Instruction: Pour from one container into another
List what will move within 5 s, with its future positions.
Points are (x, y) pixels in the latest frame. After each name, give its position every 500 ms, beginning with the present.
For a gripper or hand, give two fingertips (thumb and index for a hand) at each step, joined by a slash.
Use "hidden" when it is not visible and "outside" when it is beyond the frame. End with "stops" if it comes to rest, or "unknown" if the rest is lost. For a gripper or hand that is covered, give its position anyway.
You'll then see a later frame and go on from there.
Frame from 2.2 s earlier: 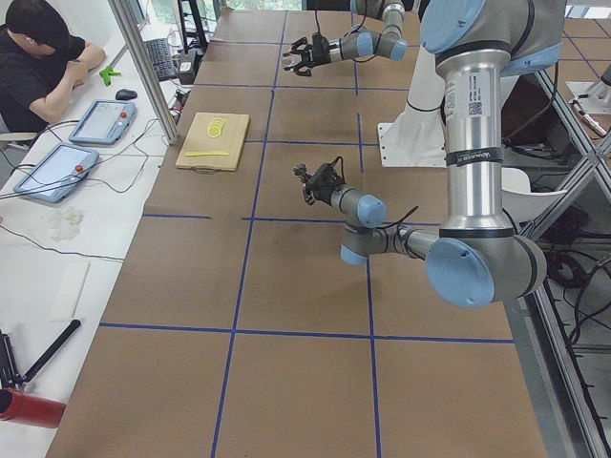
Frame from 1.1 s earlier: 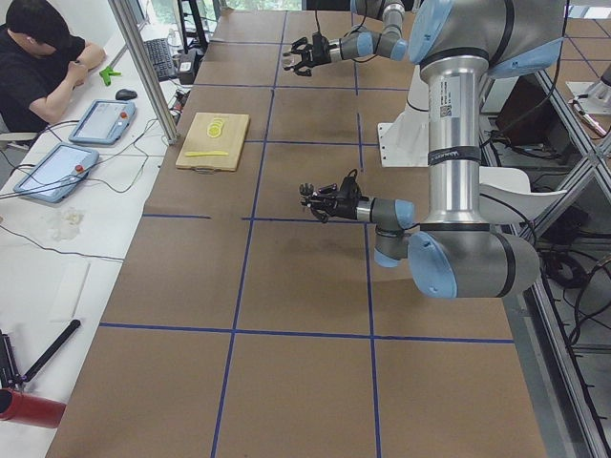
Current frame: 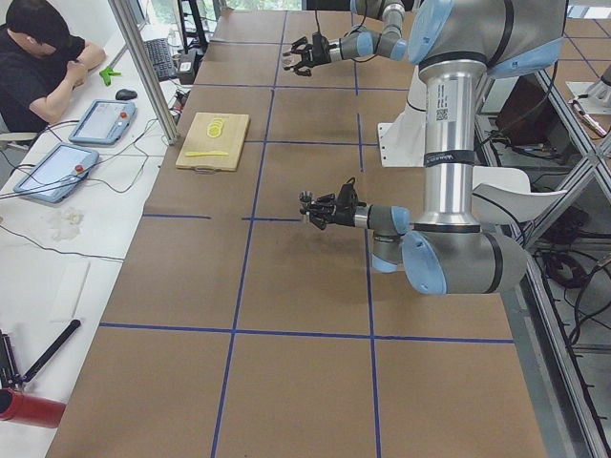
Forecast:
steel jigger: (305, 205) (306, 207) (307, 209) (307, 211) (307, 213) (307, 215) stops
robot's left gripper: (300, 210)/(302, 206) (301, 211)/(304, 207) (303, 212)/(306, 207) (303, 215)/(306, 210) (303, 216)/(305, 211) (303, 217)/(305, 213) (303, 221)/(305, 216) (303, 221)/(305, 216) (302, 225)/(307, 213) (302, 229)/(311, 210) (302, 221)/(311, 201)

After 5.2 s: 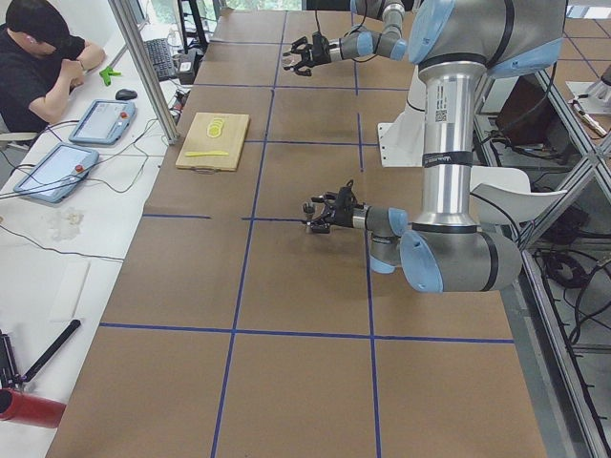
hand on the left: (77, 65)/(81, 75) (85, 66)/(89, 75) (92, 67)/(96, 74) (89, 64)/(90, 71) (85, 61)/(84, 68) stops
hand on the right: (74, 62)/(75, 70) (80, 63)/(83, 74) (85, 63)/(90, 78) (89, 65)/(94, 79) (92, 66)/(98, 79) stops
robot's left gripper: (302, 218)/(311, 198) (301, 217)/(311, 197) (301, 208)/(312, 188) (289, 203)/(303, 185) (268, 214)/(287, 199) (242, 236)/(263, 223) (234, 241)/(254, 225) (240, 269)/(260, 250) (239, 311)/(259, 287) (234, 334)/(250, 304) (249, 326)/(260, 292)

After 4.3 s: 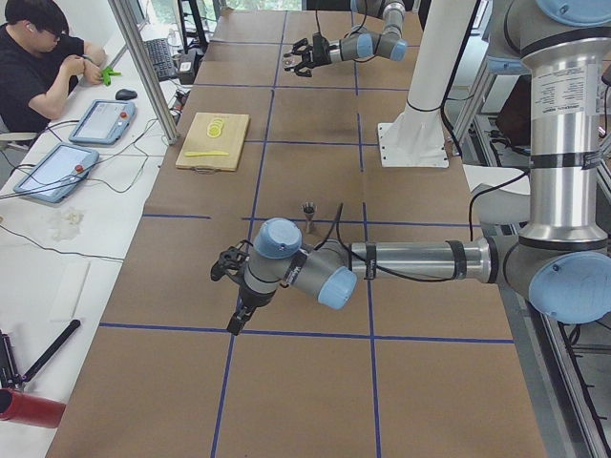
small clear glass cup: (288, 62) (288, 62) (291, 64) (295, 67) (298, 68) (301, 69) (304, 71) (306, 73) (309, 75) stops
robot's left gripper: (234, 332)/(253, 305) (247, 328)/(258, 294) (246, 323)/(259, 289) stops
robot's right gripper: (285, 67)/(284, 55) (285, 67)/(284, 55) (286, 68)/(285, 56) (291, 70)/(290, 60) (294, 73)/(293, 65) (298, 73)/(298, 67) (299, 73)/(301, 67) (302, 76)/(303, 71) (305, 79)/(306, 74) stops

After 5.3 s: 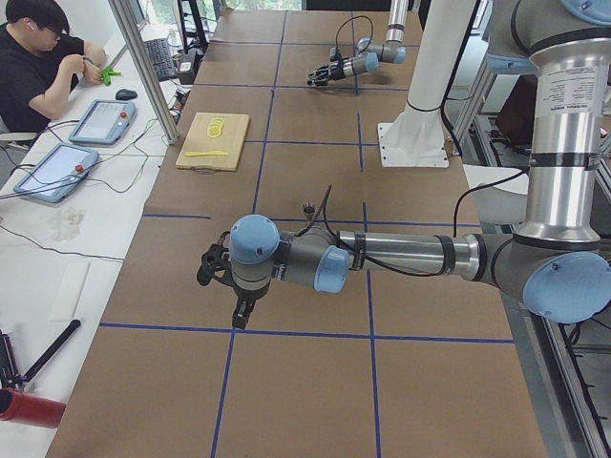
robot's right gripper: (307, 82)/(308, 76) (307, 82)/(308, 76) (309, 84)/(310, 73) (308, 84)/(310, 74) (308, 82)/(310, 72) (308, 80)/(310, 70) (308, 73)/(309, 62) (300, 66)/(301, 53) (288, 54)/(289, 40) (288, 22)/(287, 10) (304, 2)/outside

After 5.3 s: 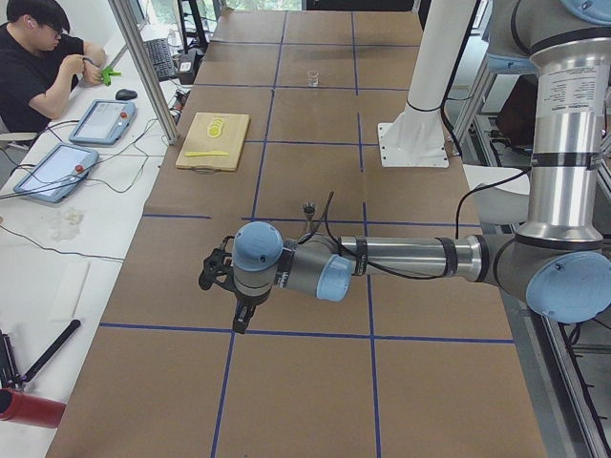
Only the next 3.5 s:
robot's left gripper: (243, 324)/(257, 290) (248, 329)/(261, 295) (253, 331)/(266, 297) (260, 331)/(270, 297) stops

